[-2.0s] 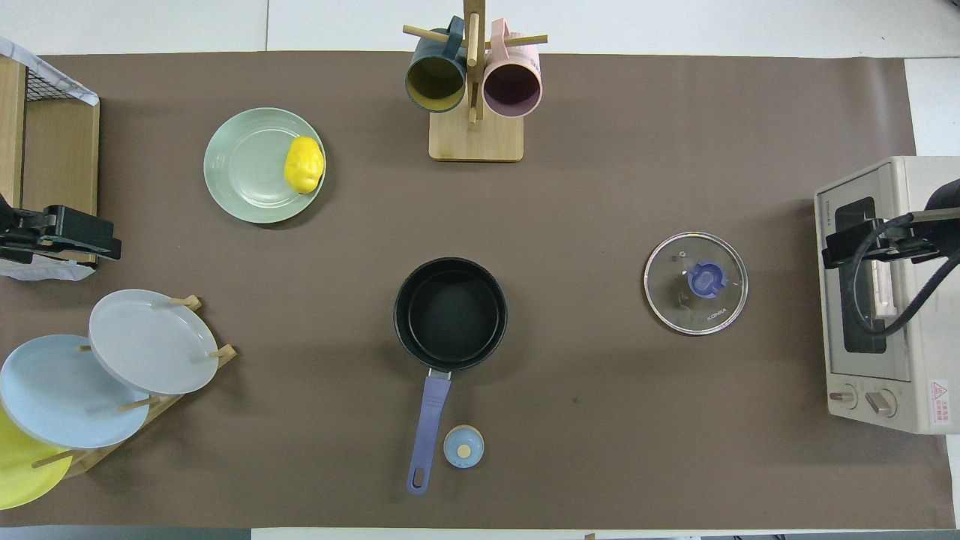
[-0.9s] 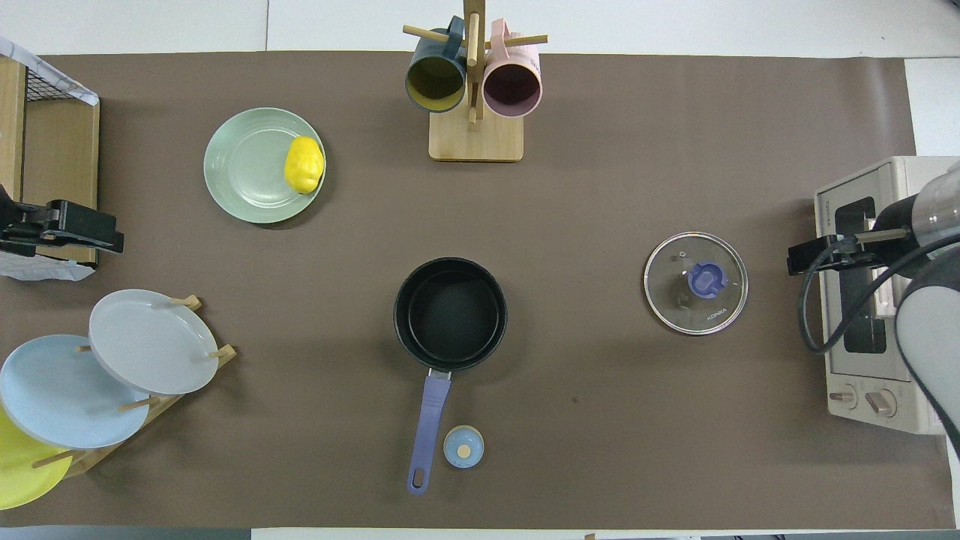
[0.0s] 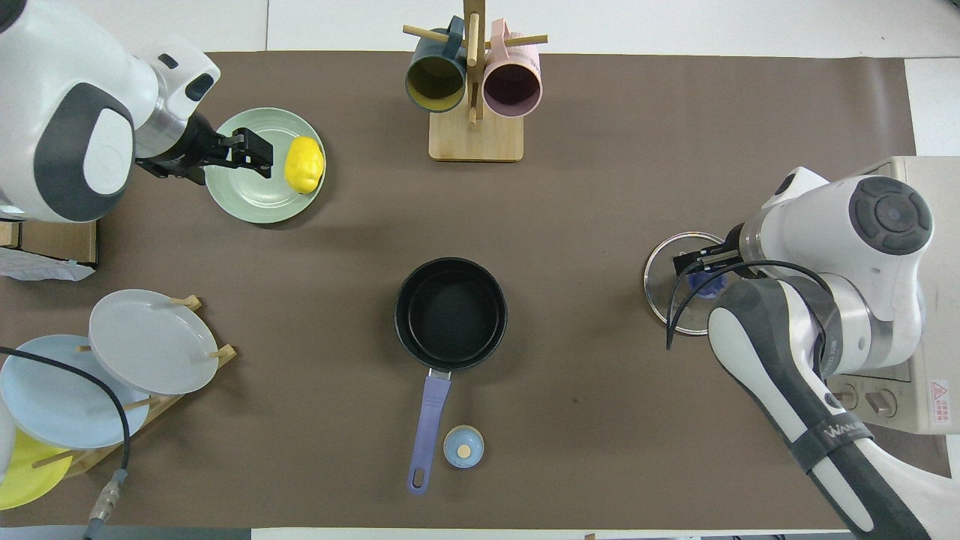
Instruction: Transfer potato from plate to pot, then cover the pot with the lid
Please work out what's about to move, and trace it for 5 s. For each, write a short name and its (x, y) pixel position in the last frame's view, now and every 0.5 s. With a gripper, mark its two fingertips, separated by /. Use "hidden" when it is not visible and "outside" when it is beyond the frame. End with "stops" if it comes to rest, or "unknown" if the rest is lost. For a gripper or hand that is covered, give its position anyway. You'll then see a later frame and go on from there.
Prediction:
yellow potato: (305, 164) (305, 164) (305, 164) (303, 165) (290, 167) (298, 190) (376, 257) (450, 314) (454, 321) stops
glass lid with blue knob: (694, 283) (694, 283) (694, 283) (692, 285) (690, 276) (666, 263) (649, 254) (649, 254) (648, 255) (647, 255) (636, 256)
robot's left gripper: (267, 167)/(207, 175) (310, 155)/(258, 165) (317, 151)/(266, 160) (318, 157)/(268, 165) (307, 160)/(275, 165) (274, 138)/(237, 148) (423, 246)/(384, 256) (465, 295)/(430, 303) (475, 316)/(441, 321) (476, 319)/(442, 323) (463, 294)/(407, 299)
robot's right gripper: (737, 254)/(682, 265) (726, 268)/(673, 282) (726, 272)/(675, 288) (718, 274)/(680, 287) (716, 272)/(681, 283) (690, 242)/(650, 255) (682, 239)/(639, 253) (678, 240)/(636, 253) stops

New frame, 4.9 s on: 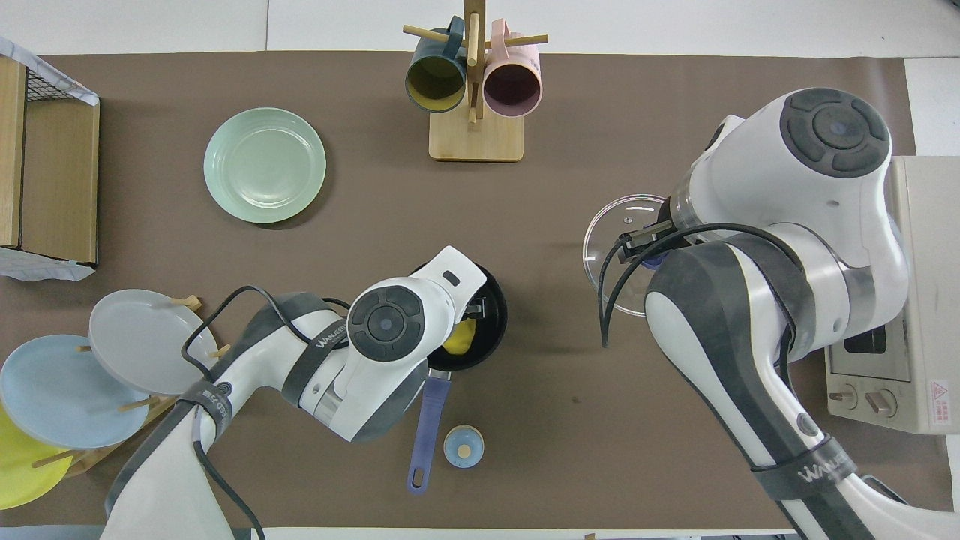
glass lid with blue knob: (643, 255) (593, 262) hidden hidden hidden hidden hidden hidden (453, 306) stops
robot's left gripper: (469, 302)/(415, 306) (347, 228)/(279, 237) (153, 215)/(81, 219) (133, 226)/(58, 228) (102, 218)/(21, 220) (97, 235)/(15, 236) stops
robot's right gripper: (672, 241)/(630, 254) (625, 250)/(582, 260) (486, 289)/(441, 295) (471, 301)/(428, 303) (468, 312)/(426, 314) stops

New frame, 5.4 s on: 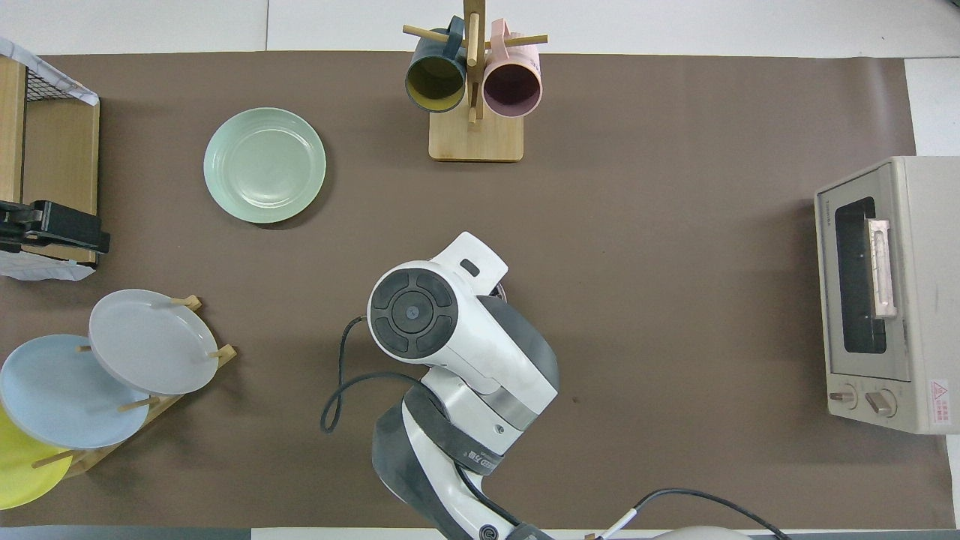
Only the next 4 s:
robot's right gripper: (477, 306)/(417, 310) (544, 267)/(478, 270) (703, 243)/(624, 240) (825, 249)/(740, 250) (863, 250)/(777, 249) (890, 249)/(805, 249) (901, 253)/(818, 247) (908, 254)/(825, 248) (914, 252)/(831, 248)

